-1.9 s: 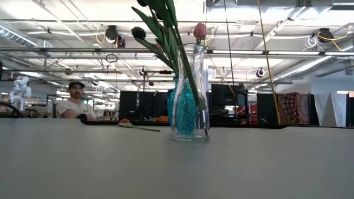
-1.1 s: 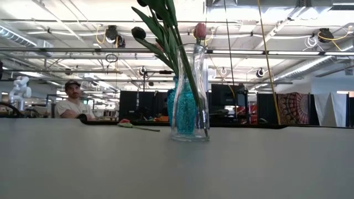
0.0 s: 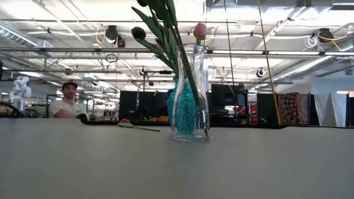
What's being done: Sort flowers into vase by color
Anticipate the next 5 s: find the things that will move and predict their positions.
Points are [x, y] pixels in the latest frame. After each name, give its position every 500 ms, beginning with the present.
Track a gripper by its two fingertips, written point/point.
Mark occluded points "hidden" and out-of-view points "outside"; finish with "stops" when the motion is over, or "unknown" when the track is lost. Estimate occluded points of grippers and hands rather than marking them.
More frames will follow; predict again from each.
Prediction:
tulip with long leafy stem: hidden hidden hidden hidden hidden hidden hidden hidden [255, 10] [237, 17] [220, 17]

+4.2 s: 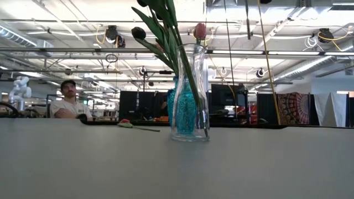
tulip with long leafy stem: [248, 18] [230, 17] [215, 19] [202, 25] [192, 31] [192, 34] [187, 44] [182, 53] stops
robot's left gripper: outside outside outside outside outside outside outside outside [100, 3]/[103, 0] [103, 21]/[107, 19] [92, 45]/[95, 45]

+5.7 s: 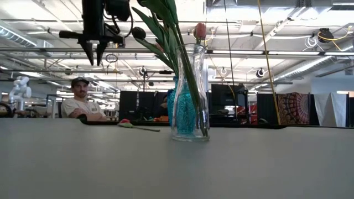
robot's left gripper: [92, 64]/[98, 65] [96, 79]/[106, 80] [107, 91]/[116, 91] [115, 103]/[124, 103] [123, 113]/[132, 113] [124, 118]/[133, 117] [124, 118]/[133, 118] [125, 123]/[133, 122] [125, 126]/[133, 125] [125, 126]/[133, 125] [128, 126]/[130, 126]

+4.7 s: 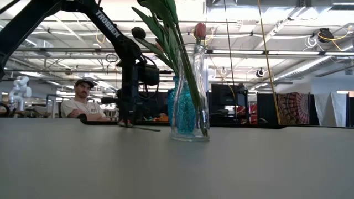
pink tulip with green stem: [134, 125] [133, 125] [130, 123] [128, 118] [124, 104] [116, 82] [107, 59] [106, 31] hidden hidden hidden
robot's left gripper: [126, 126]/[132, 126] [129, 126]/[129, 126] [128, 125]/[128, 125] [126, 118]/[126, 118] [120, 102]/[121, 102] [114, 81]/[114, 81] [107, 58]/[108, 58] [103, 29]/[104, 29] outside outside outside

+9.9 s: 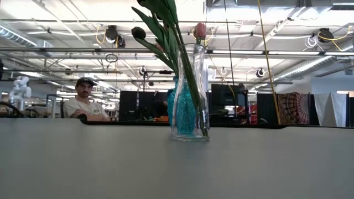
pink tulip with green stem: hidden hidden hidden hidden hidden hidden hidden [191, 22] [186, 28] [186, 32] [186, 35]

